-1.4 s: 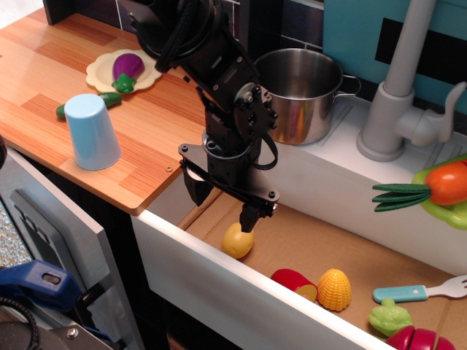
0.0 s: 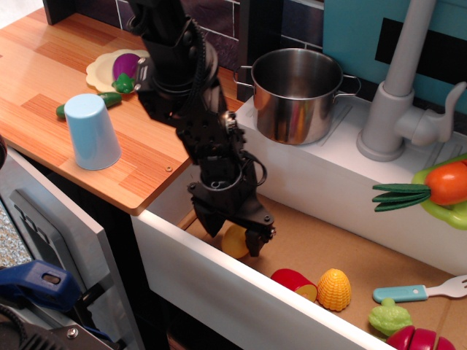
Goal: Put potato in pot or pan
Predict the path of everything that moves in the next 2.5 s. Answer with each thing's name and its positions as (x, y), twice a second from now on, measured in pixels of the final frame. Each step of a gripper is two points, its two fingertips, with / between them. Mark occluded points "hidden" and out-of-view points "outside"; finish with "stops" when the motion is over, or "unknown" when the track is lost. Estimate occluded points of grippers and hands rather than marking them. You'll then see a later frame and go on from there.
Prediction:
yellow toy potato: (238, 241) (235, 229) (243, 174) (251, 118) (274, 74) (296, 42)
black robot gripper: (213, 236)/(254, 256) (218, 234)/(252, 248) (224, 178)/(258, 196) (230, 121)/(264, 144) (257, 80)/(287, 102) (282, 50)/(308, 70)

